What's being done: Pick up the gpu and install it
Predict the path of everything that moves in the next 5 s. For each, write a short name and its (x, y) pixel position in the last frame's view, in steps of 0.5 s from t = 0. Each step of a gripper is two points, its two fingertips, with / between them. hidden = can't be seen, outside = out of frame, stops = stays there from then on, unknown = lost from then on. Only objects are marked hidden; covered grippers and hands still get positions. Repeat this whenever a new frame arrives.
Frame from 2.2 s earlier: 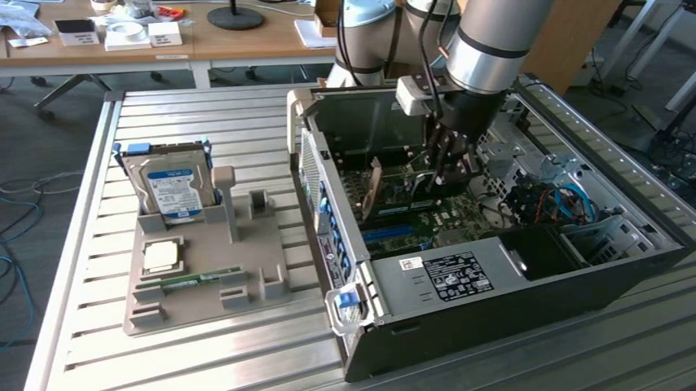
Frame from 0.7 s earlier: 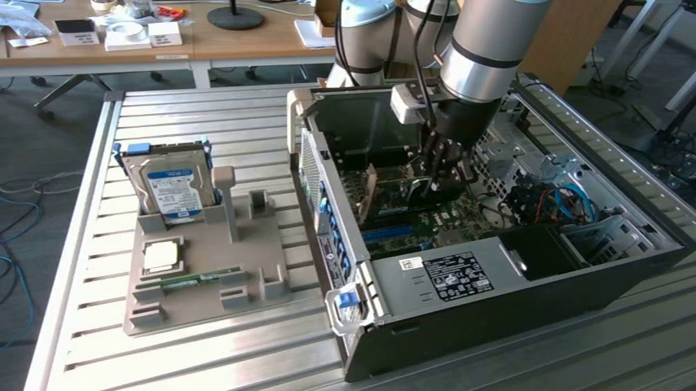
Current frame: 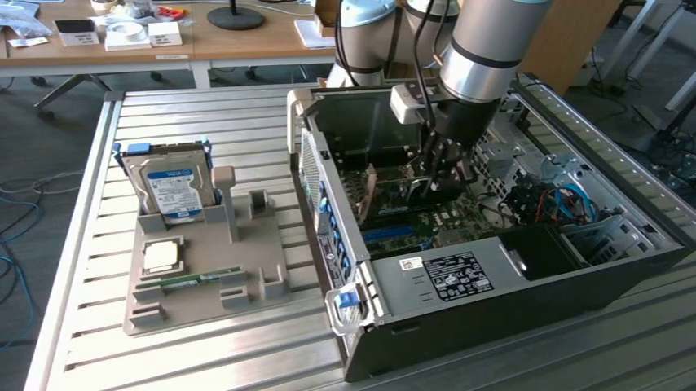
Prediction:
gripper: (425, 184)/(430, 193) (423, 185)/(427, 193) (422, 185)/(426, 194) (421, 186)/(426, 195) (421, 186)/(425, 195) (419, 187)/(423, 195) (419, 189)/(423, 198) (418, 190)/(422, 199) stops

